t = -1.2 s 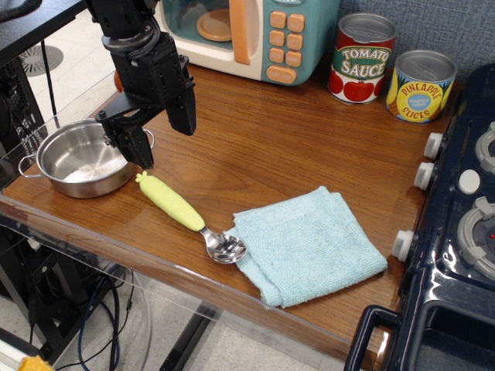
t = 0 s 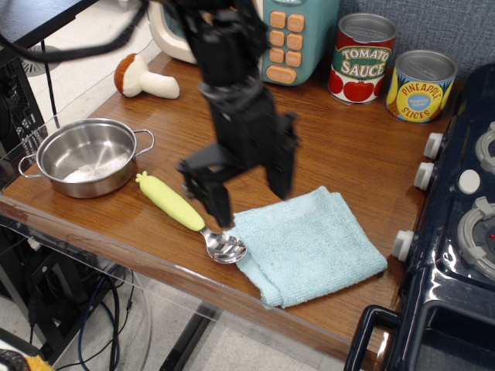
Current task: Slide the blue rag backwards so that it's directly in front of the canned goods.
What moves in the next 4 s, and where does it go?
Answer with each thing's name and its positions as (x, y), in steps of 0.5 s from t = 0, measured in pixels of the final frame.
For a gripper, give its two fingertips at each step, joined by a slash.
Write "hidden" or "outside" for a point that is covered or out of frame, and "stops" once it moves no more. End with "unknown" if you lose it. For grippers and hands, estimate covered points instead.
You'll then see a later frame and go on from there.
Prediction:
light blue rag: (306, 246) (306, 246) (306, 246) (320, 223) (341, 185) (358, 157) (362, 145) (351, 140) (345, 138)
black robot gripper: (225, 226)/(282, 197) (253, 266)/(317, 245) (273, 288)/(337, 273) (298, 264)/(355, 249) (328, 221)/(379, 206) (348, 189)/(394, 174) (355, 175)/(398, 162) (336, 157)/(382, 140) (324, 144)/(372, 125)

